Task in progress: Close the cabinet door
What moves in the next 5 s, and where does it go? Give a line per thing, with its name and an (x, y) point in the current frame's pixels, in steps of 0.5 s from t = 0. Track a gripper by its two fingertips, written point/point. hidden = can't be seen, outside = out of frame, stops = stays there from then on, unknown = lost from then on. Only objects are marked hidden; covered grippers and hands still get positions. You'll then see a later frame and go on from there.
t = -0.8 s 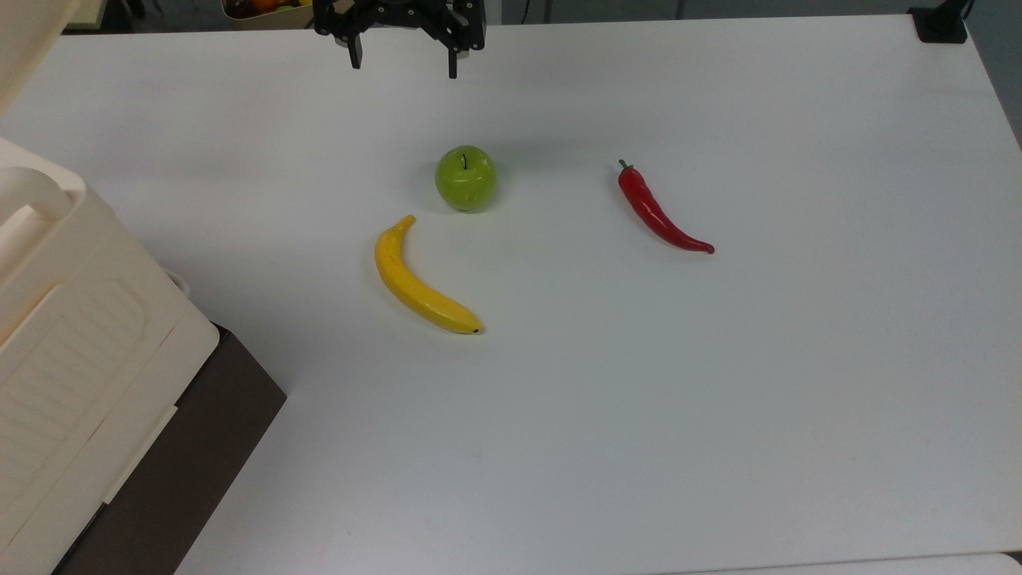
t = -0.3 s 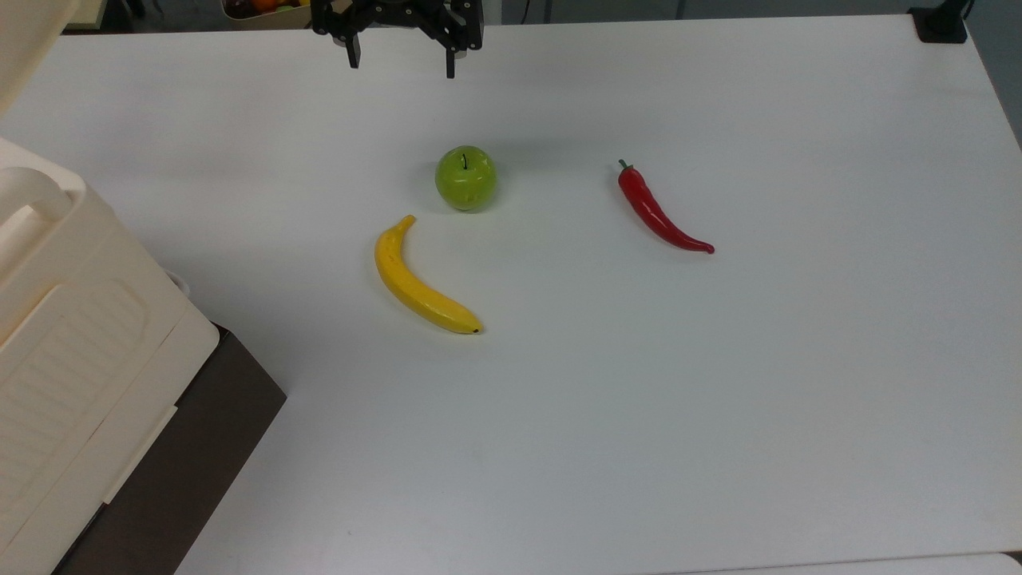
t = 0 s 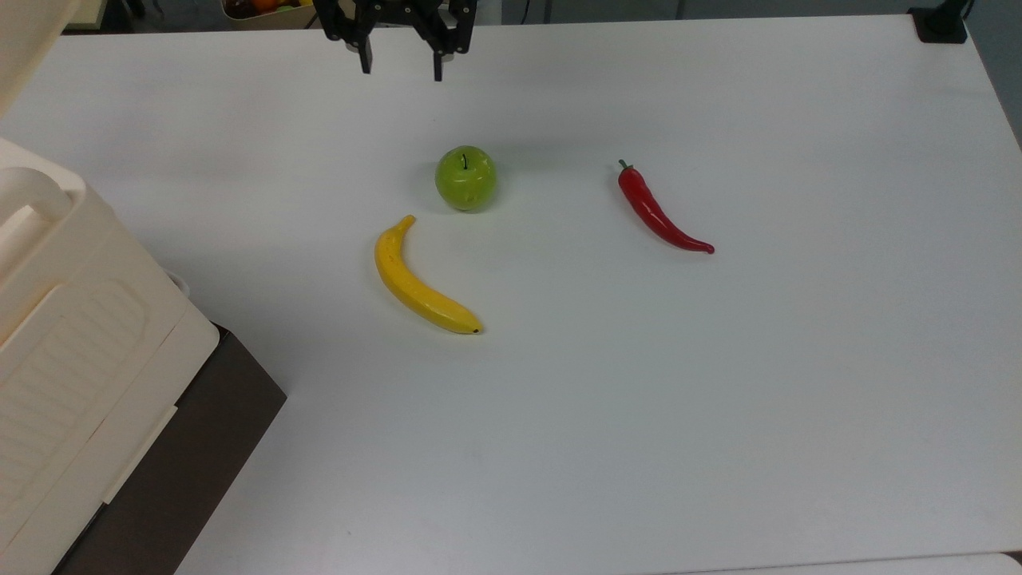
cream plastic cabinet door: (19, 32) (19, 32) (19, 32) (19, 32) (19, 32) (19, 32) (32, 36) (62, 53) (88, 121) hidden hidden
gripper: (372, 68)/(436, 75) (400, 75)/(401, 75) (263, 29)/(263, 29) outside outside outside outside (9, 2)/(9, 2) outside outside (15, 139)/(15, 139)

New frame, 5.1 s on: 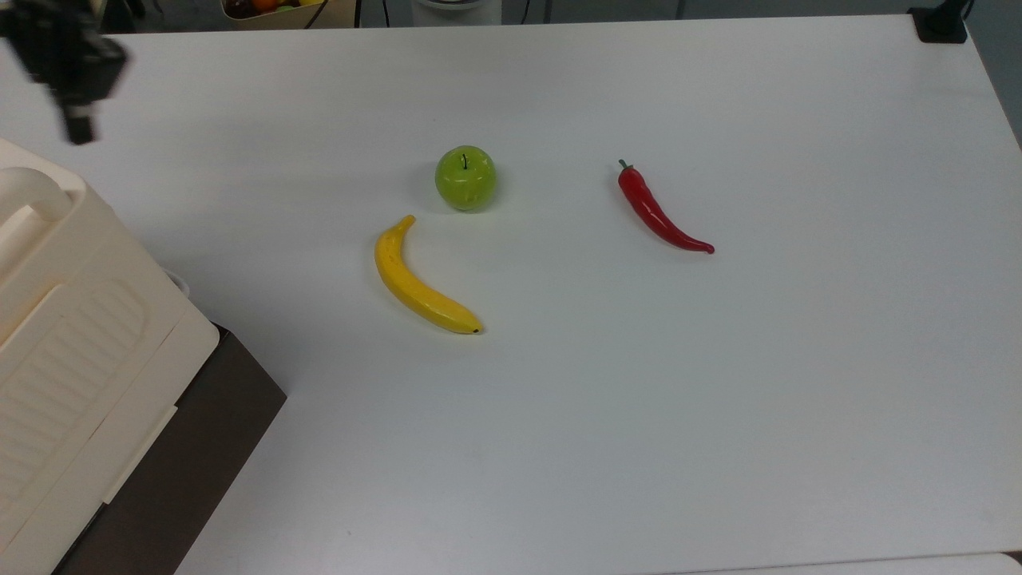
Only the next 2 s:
gripper: (81, 141)/(82, 142) (294, 99)/(294, 99) (409, 50)/(410, 50) (399, 40)/(423, 41) (367, 28)/(455, 30)

